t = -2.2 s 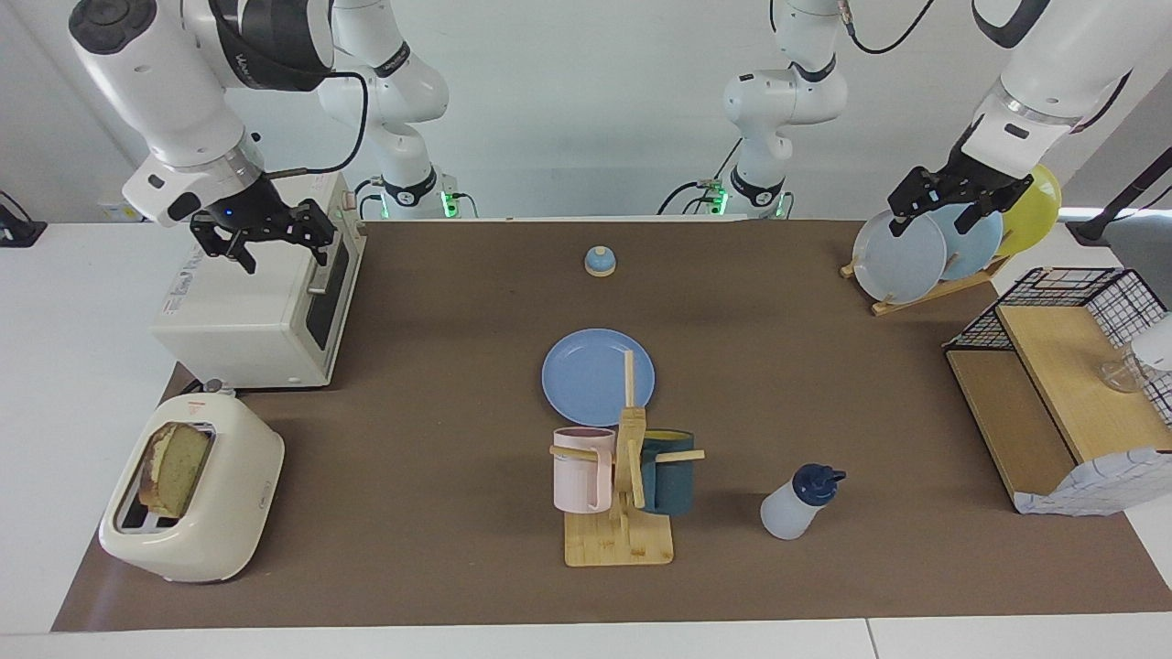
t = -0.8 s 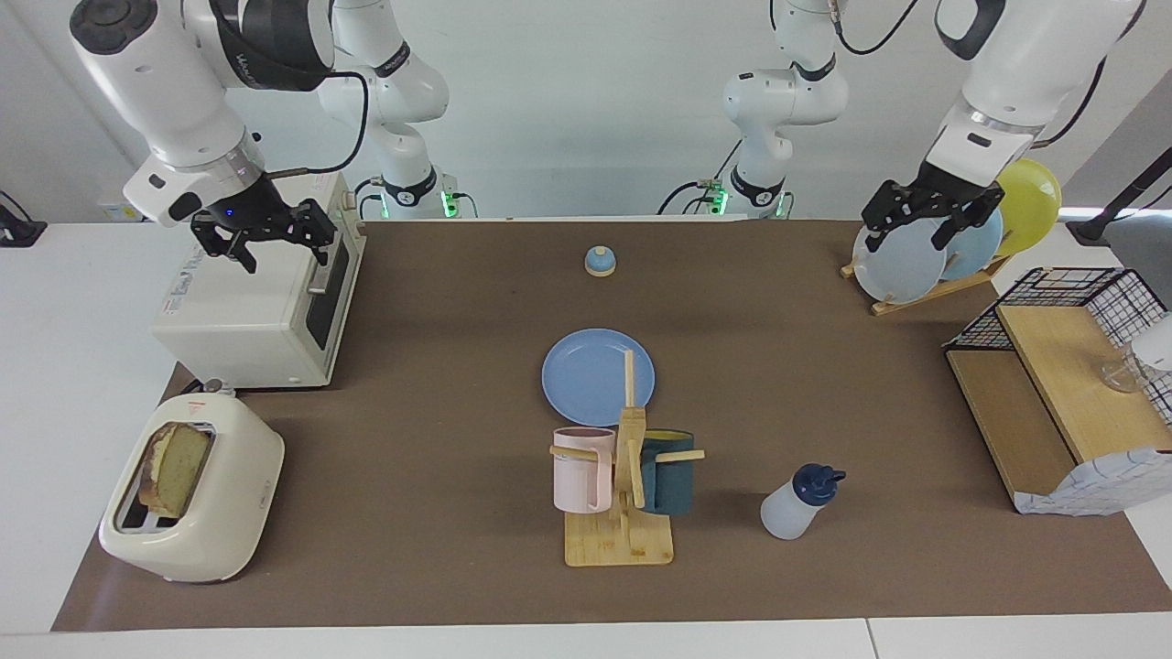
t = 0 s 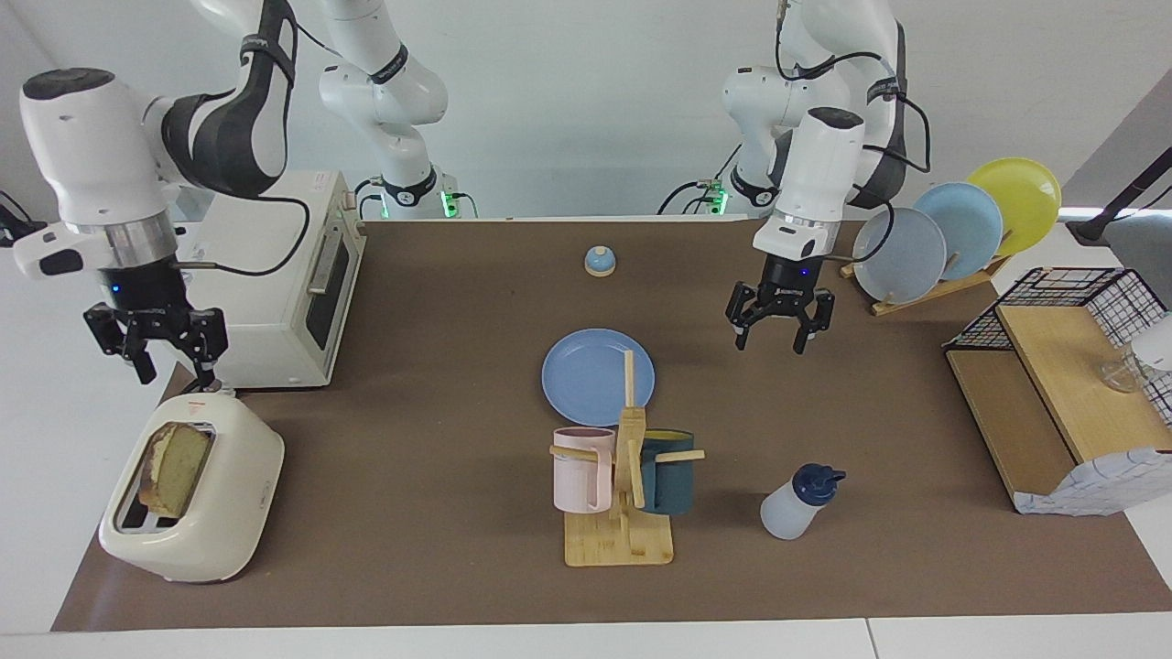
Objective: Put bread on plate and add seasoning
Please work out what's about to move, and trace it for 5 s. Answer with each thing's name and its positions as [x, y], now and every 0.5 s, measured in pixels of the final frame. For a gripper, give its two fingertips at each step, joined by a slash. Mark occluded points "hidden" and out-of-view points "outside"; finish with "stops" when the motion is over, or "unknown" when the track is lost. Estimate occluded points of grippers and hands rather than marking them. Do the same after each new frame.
slice of bread: [174, 474] [173, 474] [175, 471] [227, 435] [402, 333] [517, 327] [604, 337] [612, 348] [607, 357] [595, 367] [594, 369]
robot's left gripper: [743, 351]/[796, 354] [736, 391]/[788, 395] [759, 436]/[811, 436] [763, 486]/[817, 481] [787, 506]/[841, 498] [780, 510]/[834, 503] [769, 509]/[823, 503] [767, 526]/[820, 519] [769, 528]/[822, 522] [791, 539]/[823, 535] [802, 541]/[830, 537]
robot's right gripper: [151, 384]/[206, 387] [139, 437]/[193, 441] [157, 452]/[166, 452] [226, 387]/[232, 386] [374, 314]/[380, 313] [540, 294]/[545, 293] [605, 319]/[610, 318] [603, 331]/[607, 330] [602, 338]/[606, 337] [588, 347]/[592, 346] [585, 350]/[589, 349]

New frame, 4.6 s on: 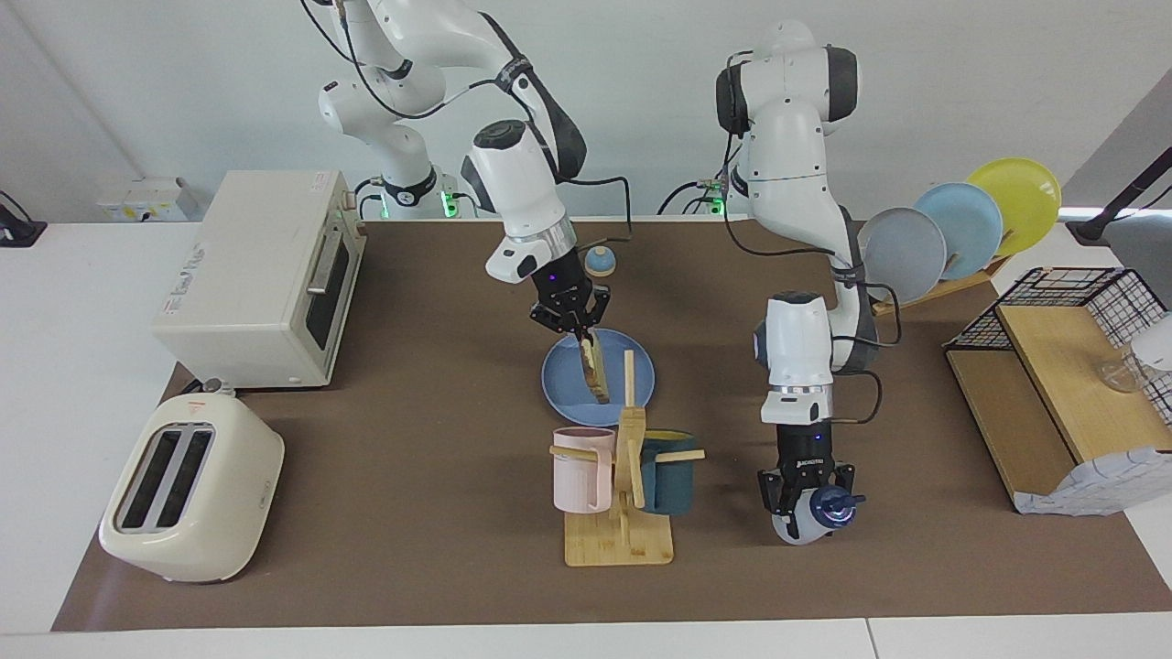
seasoning bottle with blue cap: [813, 514] [816, 514] [831, 503] [821, 430] [796, 354] [771, 289] [751, 259] [737, 252] stops
robot's left gripper: [796, 540]/[826, 536] [806, 540]/[832, 536] [814, 531]/[843, 528] [802, 455]/[834, 460] [773, 349]/[801, 362] [758, 289]/[778, 306] [743, 269]/[758, 287] [723, 258]/[736, 277] stops
robot's right gripper: [587, 347]/[591, 346] [583, 350]/[587, 349] [573, 352]/[588, 348] [543, 343]/[592, 334] [538, 345]/[589, 335] [559, 302]/[614, 290] [594, 251]/[647, 234] [650, 206]/[681, 192] [666, 207]/[692, 195] [672, 218]/[695, 207] [679, 223]/[701, 213]

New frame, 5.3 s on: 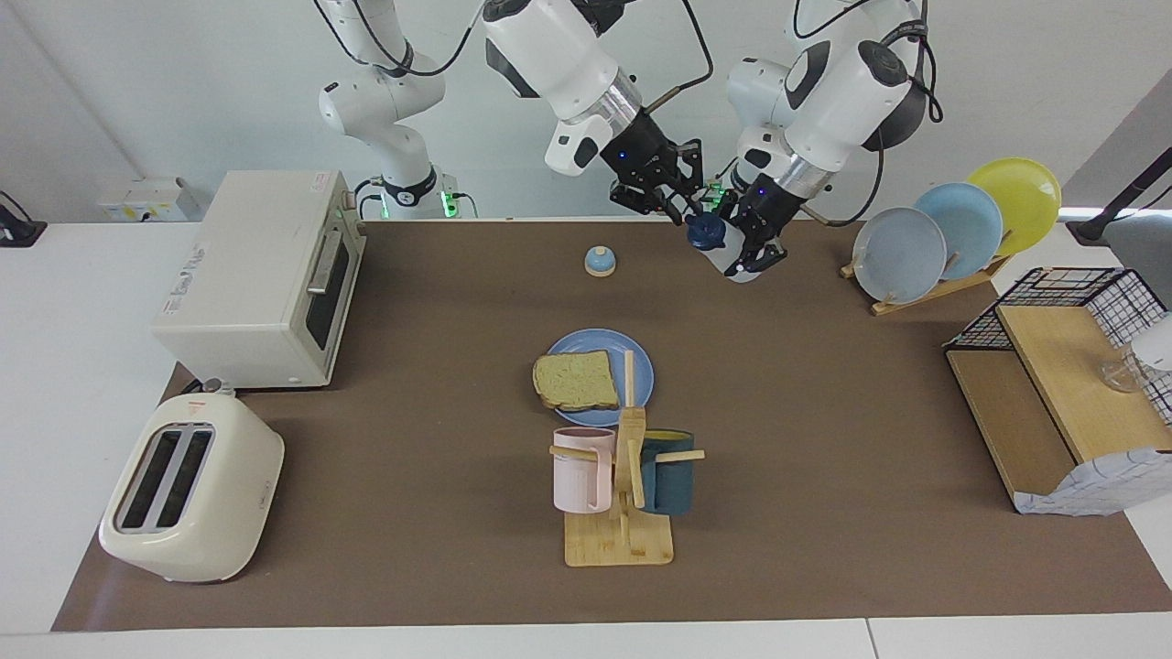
seasoning bottle with blue cap: [729, 247] [729, 247] [729, 247] [727, 246] [727, 245] [730, 256] [734, 269] [722, 284] [706, 290] [682, 294] [674, 299]
robot's left gripper: [716, 256]/[730, 275] [718, 256]/[731, 275] [717, 256]/[731, 275] [716, 254]/[730, 274] [716, 254]/[729, 274] [720, 256]/[734, 275] [729, 277]/[744, 296] [724, 293]/[739, 311] [711, 295]/[723, 312] [697, 296]/[707, 313] [693, 296]/[701, 313]
robot's right gripper: [681, 222]/[702, 213] [689, 219]/[693, 217] [689, 220]/[693, 218] [682, 225]/[685, 224] [627, 256]/[658, 246] [435, 296]/[495, 287] [317, 240]/[383, 236] [285, 254]/[351, 252] [273, 256]/[340, 250] [276, 263]/[342, 257] [257, 265]/[323, 262]

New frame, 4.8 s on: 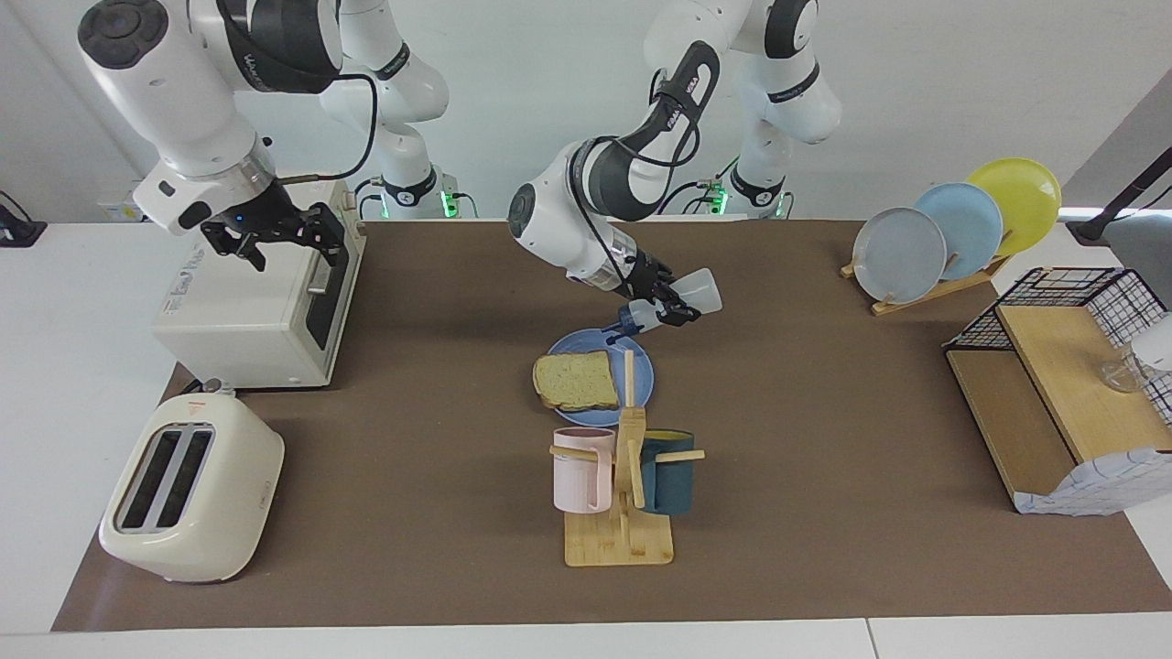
seasoning bottle with blue cap: [672, 302] [675, 292] [658, 277] [655, 282] [664, 304] [661, 317] [679, 337] [665, 334] [661, 327] [682, 319] [739, 309]
robot's left gripper: [689, 301]/[697, 318] [689, 285]/[697, 302] [675, 272]/[681, 287] [671, 268]/[676, 282] [683, 300]/[685, 313] [686, 312]/[685, 326] [702, 333]/[701, 348] [678, 325]/[674, 340] [675, 319]/[672, 333] [704, 321]/[706, 335] [752, 307]/[769, 319]

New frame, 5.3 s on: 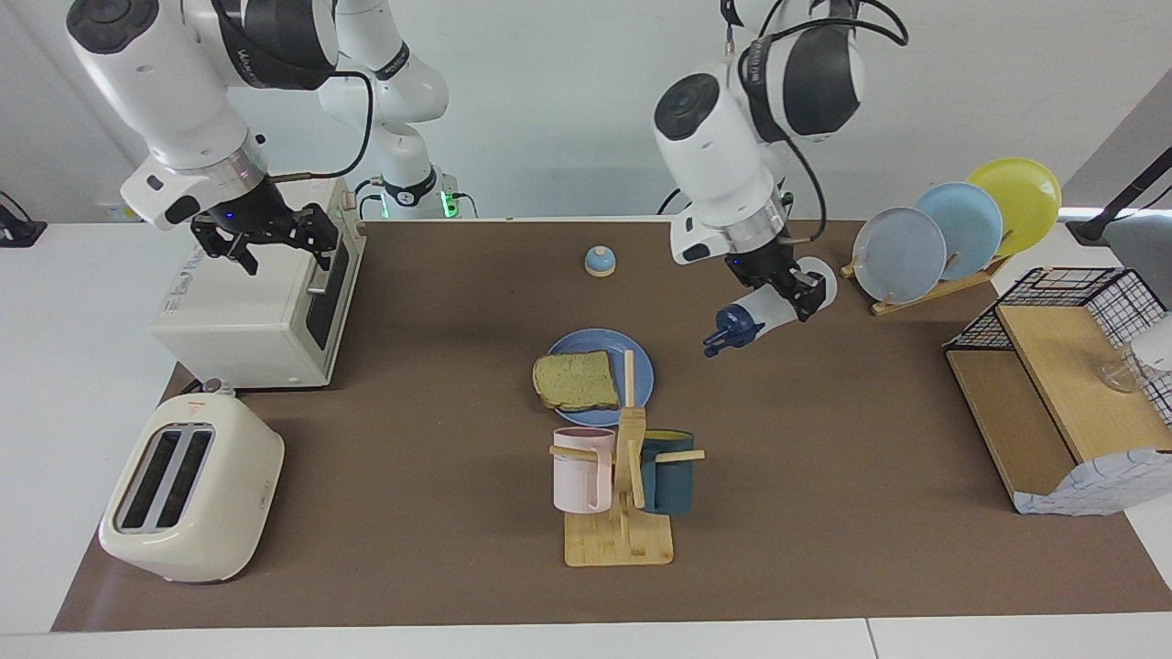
seasoning bottle with blue cap: [773, 304] [795, 353] [820, 395] [806, 443] [799, 476] [792, 489] [791, 486] stops
robot's left gripper: [783, 307]/[808, 318] [783, 365]/[815, 371] [805, 419]/[836, 421] [781, 471]/[810, 472] [791, 511]/[820, 512] [776, 515]/[804, 516] [772, 509]/[803, 511] [755, 496]/[811, 498] [751, 483]/[805, 485] [741, 430]/[795, 434] [716, 382]/[771, 385]

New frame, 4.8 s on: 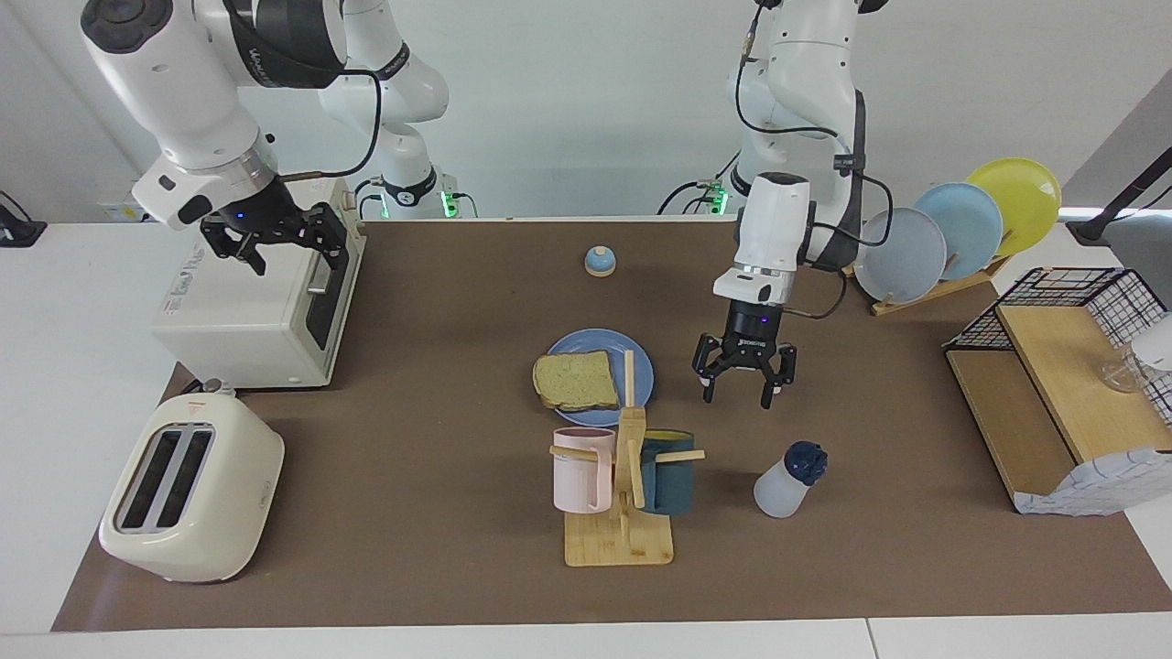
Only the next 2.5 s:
robot's left gripper: [712, 405]/[765, 411] [740, 347]/[799, 348] [848, 293]/[913, 296] [927, 268]/[989, 271] [917, 254]/[980, 257] [923, 231]/[989, 234]

